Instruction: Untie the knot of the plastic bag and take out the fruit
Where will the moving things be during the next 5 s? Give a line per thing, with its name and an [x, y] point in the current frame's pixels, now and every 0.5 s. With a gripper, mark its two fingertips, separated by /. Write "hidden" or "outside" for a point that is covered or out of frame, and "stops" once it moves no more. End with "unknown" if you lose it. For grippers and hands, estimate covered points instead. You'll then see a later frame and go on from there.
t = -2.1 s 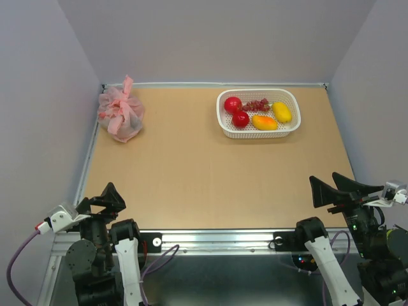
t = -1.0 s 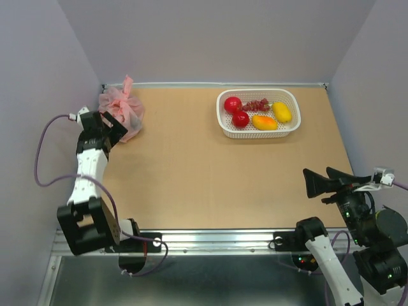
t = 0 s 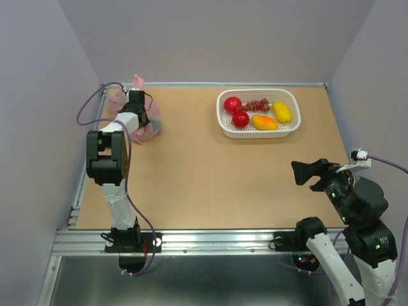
pink plastic bag: [135, 114] [204, 161] [223, 183] [224, 186] [222, 184] [215, 174] [205, 165] [205, 168] [203, 168] [199, 167] [197, 167]
robot's left gripper: [140, 124]/[142, 124] [206, 168]/[207, 168] [188, 178]/[201, 179] [204, 174]/[222, 177] [217, 179]/[217, 179] [182, 162]/[182, 162] [165, 156]/[165, 156] [166, 151]/[166, 151] [160, 155]/[160, 155] [146, 156]/[146, 156] [141, 149]/[159, 144]
robot's right gripper: [293, 160]/[313, 162] [280, 159]/[301, 160] [258, 161]/[275, 159] [231, 188]/[246, 180] [221, 200]/[236, 192] [237, 176]/[237, 176] [228, 178]/[243, 170] [203, 166]/[213, 152] [212, 166]/[212, 166] [244, 149]/[244, 149] [233, 143]/[233, 143]

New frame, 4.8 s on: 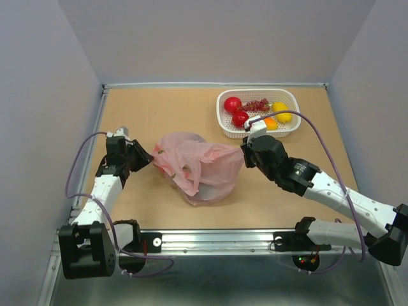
pink plastic bag: [198, 167] [195, 167] [196, 169] [184, 166] [178, 162] [181, 162] [183, 163] [177, 168] [176, 166] [180, 159] [183, 158]
black grape bunch: hidden hidden hidden hidden hidden [167, 155] [172, 156] [175, 160] [176, 160] [180, 156] hidden
robot's left gripper: [146, 161]/[153, 157] [162, 140]/[182, 142] [174, 153]/[196, 155] [157, 140]/[159, 140] [151, 124]/[151, 124] [168, 132]/[168, 132] [166, 132]/[166, 132] [143, 145]/[143, 145] [145, 146]/[145, 146] [146, 127]/[155, 124] [124, 121]/[146, 114]
robot's right gripper: [243, 148]/[243, 148] [225, 139]/[225, 139] [225, 145]/[225, 145] [232, 145]/[232, 145] [217, 125]/[235, 118] [172, 150]/[187, 138] [179, 146]/[187, 142] [205, 180]/[213, 174] [210, 195]/[221, 186] [185, 167]/[199, 150] [180, 163]/[196, 147]

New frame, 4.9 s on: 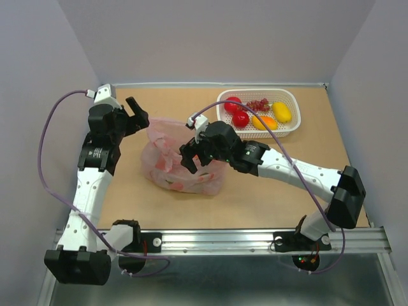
pink plastic bag: [182, 158] [184, 158] [185, 159] [187, 168] [190, 174] [192, 175] [194, 175] [195, 176] [191, 180] [190, 182] [194, 182]
light green starfruit: hidden hidden hidden hidden [190, 175] [191, 177] [191, 178] [190, 179] [189, 183] [190, 187] [191, 185]
orange-red peach: hidden hidden [193, 157] [193, 160] hidden [194, 163] hidden hidden hidden hidden [194, 166]
black grape bunch: hidden hidden [181, 157] [179, 161] [179, 166] [180, 164] [180, 164] [180, 166] [177, 168] [178, 170] [180, 171]
robot's left gripper: [126, 121]/[147, 113] [143, 144]/[163, 138] [154, 161]/[171, 154] [161, 170]/[161, 170] [164, 174]/[164, 174] [167, 176]/[167, 176] [168, 176]/[168, 176] [168, 176]/[168, 176] [168, 178]/[168, 178] [161, 184]/[167, 177] [163, 184]/[163, 184]
robot's right gripper: [181, 163]/[196, 147] [180, 155]/[196, 139] [191, 142]/[209, 126] [208, 168]/[225, 155] [218, 189]/[236, 181] [213, 186]/[229, 175] [188, 178]/[198, 164] [189, 189]/[192, 183] [188, 199]/[188, 199] [196, 220]/[196, 220] [190, 196]/[198, 182]

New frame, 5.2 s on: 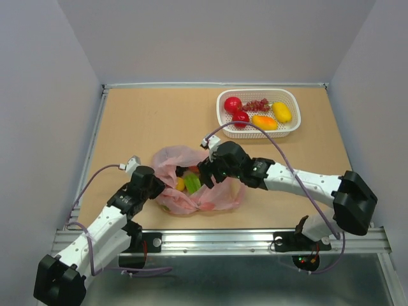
pink plastic bag: [196, 181] [198, 177] [197, 175] stops
dark green avocado: [206, 177] [206, 172] [205, 171] [204, 170] [202, 169] [209, 152] [248, 111] [253, 110] [249, 115] stops
orange-red peach: [194, 166] [194, 163] [194, 161] stops
black grape bunch: [180, 170] [181, 167] [183, 162] stops
dark red apple: [240, 119] [240, 119] [240, 119] [240, 119] [240, 119] [240, 119] [240, 119] [239, 120] [233, 124] stops
robot's left gripper: [164, 183]/[164, 183] [167, 176]/[167, 176] [167, 168]/[167, 168] [167, 169]/[167, 169] [169, 169]/[169, 169] [164, 167]/[164, 167] [164, 167]/[164, 167] [169, 167]/[169, 167] [169, 173]/[169, 173] stops
robot's right gripper: [200, 179]/[212, 167] [213, 178]/[228, 170] [193, 171]/[210, 160] [196, 171]/[215, 166] [197, 168]/[213, 166] [186, 167]/[199, 159] [235, 108]/[251, 107] [247, 107]/[265, 110] [236, 104]/[255, 103] [185, 177]/[201, 165] [187, 185]/[203, 178]

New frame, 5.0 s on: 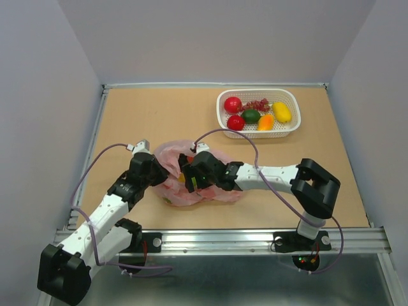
light green starfruit: [194, 177] [194, 176] [194, 175] [194, 175] [195, 161] [241, 112] [264, 104] [266, 117] stops
small yellow-orange citrus fruit: [182, 178] [182, 176] [182, 177] [182, 177] [182, 178] [182, 178] [182, 178] [182, 178] [184, 179] [190, 169] [191, 170]
orange-red peach: [196, 158] [194, 157] [194, 157] [194, 157] hidden [195, 157] [195, 157] [195, 157] hidden [200, 150] hidden
black grape bunch: [182, 160] [182, 159] [182, 159] [182, 160] [182, 161] [182, 161] [182, 161] [182, 161] [183, 163] [188, 154] [187, 162]
robot's left gripper: [168, 171]/[168, 171] [168, 170]/[168, 170] [168, 170]/[168, 170] [169, 171]/[169, 171] [167, 171]/[167, 171] [168, 173]/[168, 173] [168, 172]/[168, 172] [168, 174]/[168, 174] [169, 178]/[169, 178] [179, 167]/[179, 167] [172, 179]/[172, 179]
robot's right gripper: [187, 185]/[203, 178] [187, 176]/[203, 170] [189, 170]/[205, 164] [190, 176]/[200, 171] [193, 169]/[203, 161] [237, 116]/[250, 114] [262, 98]/[278, 101] [250, 99]/[269, 99] [188, 174]/[199, 164] [192, 171]/[204, 162] [191, 178]/[203, 170]

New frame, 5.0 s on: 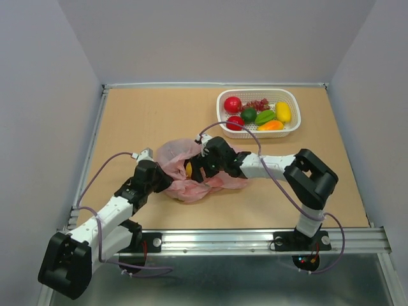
small yellow-orange citrus fruit: [191, 170] [190, 168] [202, 154] [231, 122] [253, 120] [251, 128] stops
robot's left gripper: [172, 179]/[172, 179] [171, 179]/[171, 179] [167, 180]/[167, 180] [165, 177]/[165, 177] [165, 178]/[165, 178] [165, 175]/[165, 175] [166, 169]/[166, 169] [165, 159]/[165, 159] [167, 164]/[167, 164] stops
robot's right gripper: [191, 178]/[203, 170] [184, 174]/[195, 166] [187, 164]/[196, 156] [222, 118]/[235, 114] [247, 118]/[260, 119] [240, 116]/[259, 115] [183, 158]/[195, 144] [185, 166]/[196, 154] [190, 158]/[202, 145] [191, 154]/[199, 145] [187, 150]/[196, 139]

